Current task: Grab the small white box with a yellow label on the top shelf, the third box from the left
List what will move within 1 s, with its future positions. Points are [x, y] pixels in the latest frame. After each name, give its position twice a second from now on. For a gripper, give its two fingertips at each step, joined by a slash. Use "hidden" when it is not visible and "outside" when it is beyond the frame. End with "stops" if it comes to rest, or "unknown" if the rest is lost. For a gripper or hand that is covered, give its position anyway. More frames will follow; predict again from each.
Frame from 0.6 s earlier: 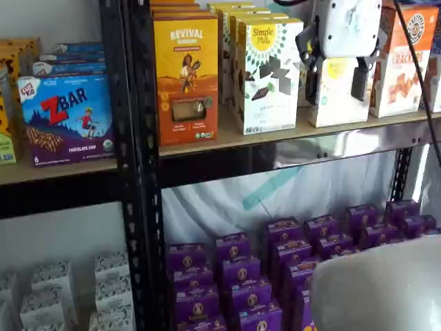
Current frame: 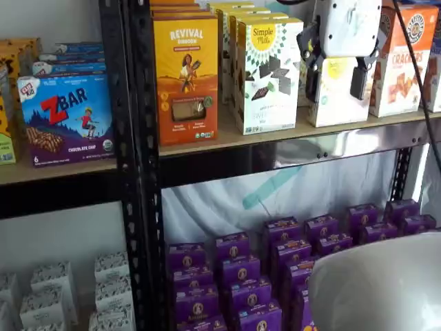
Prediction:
white gripper with black fingers: [311, 101]/[358, 99] [318, 92]/[359, 87] [320, 81]/[359, 75]

